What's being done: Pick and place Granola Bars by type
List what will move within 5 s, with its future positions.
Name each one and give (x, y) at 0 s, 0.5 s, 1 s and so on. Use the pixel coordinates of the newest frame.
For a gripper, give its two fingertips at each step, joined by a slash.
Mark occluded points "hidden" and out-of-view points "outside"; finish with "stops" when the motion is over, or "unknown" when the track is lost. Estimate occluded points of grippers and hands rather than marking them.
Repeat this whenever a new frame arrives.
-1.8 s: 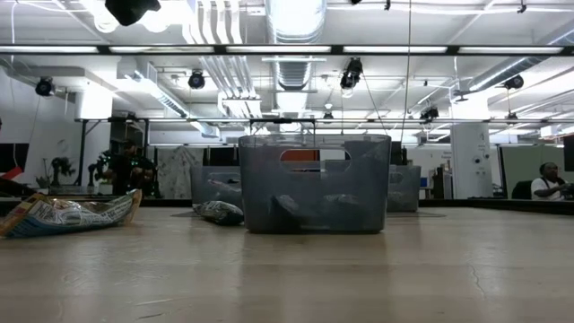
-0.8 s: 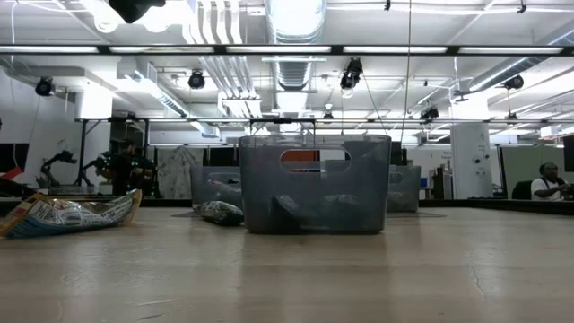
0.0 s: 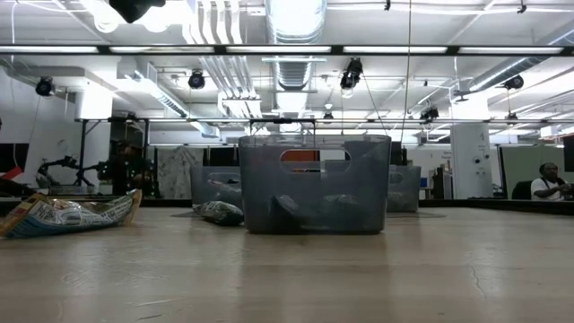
robot's left gripper: (163, 6)/(163, 6) outside outside stops

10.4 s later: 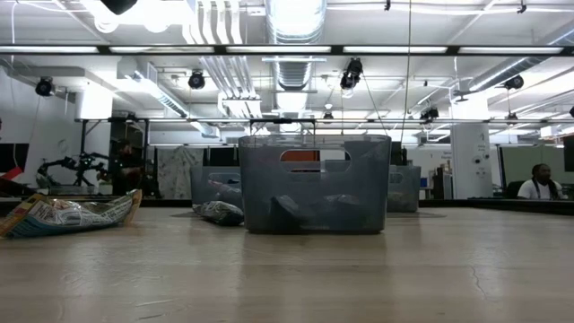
blue and red granola bar: hidden hidden hidden hidden hidden (544, 90) (429, 58) (365, 53) (343, 49) (306, 52) (270, 69)
robot's right gripper: outside outside outside outside outside outside (415, 59)/(415, 66) (356, 54)/(358, 59) (341, 47)/(342, 51) (300, 49)/(302, 53) (266, 68)/(269, 71)

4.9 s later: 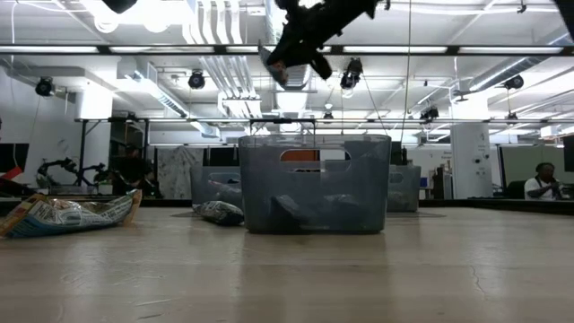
blue and red granola bar: (274, 65) (246, 94) (246, 122) (245, 145) (240, 154) (232, 191) stops
robot's right gripper: (270, 63)/(272, 67) (243, 91)/(245, 94) (240, 118)/(243, 121) (240, 137)/(243, 140) (238, 144)/(241, 147) (232, 145)/(245, 158) (231, 131)/(244, 146) (237, 96)/(242, 104) (245, 75)/(245, 75) (257, 36)/(257, 36) outside

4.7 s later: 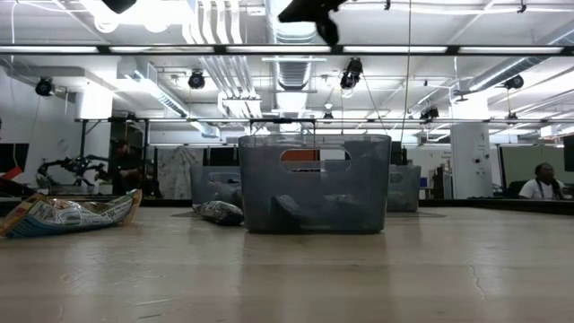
robot's left gripper: outside outside outside outside outside outside outside (167, 25)/(172, 1) (144, 60)/(165, 44) (106, 101)/(132, 98) (104, 144)/(130, 150)
robot's right gripper: (279, 21)/(279, 21) outside outside outside outside outside outside outside outside outside outside

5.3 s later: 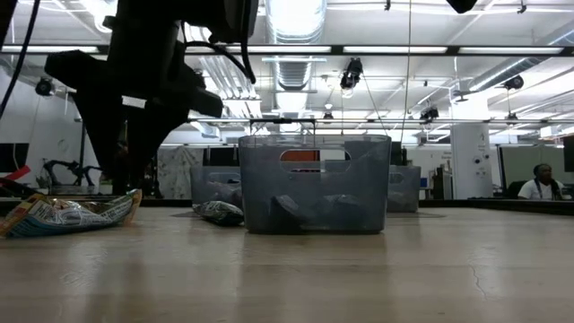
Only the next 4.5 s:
blue and orange granola bar: (71, 215) (71, 215) (71, 215) (71, 215) (70, 216) (65, 216) (60, 214) (114, 177) (182, 132) (250, 87)
robot's left gripper: (103, 162)/(129, 171) (90, 180)/(115, 191) (102, 193)/(129, 203) (91, 210)/(119, 220) (83, 215)/(110, 225) (81, 218)/(94, 223) (78, 217)/(86, 221) (79, 187)/(87, 190) (136, 139)/(145, 137) (260, 88)/(267, 81)

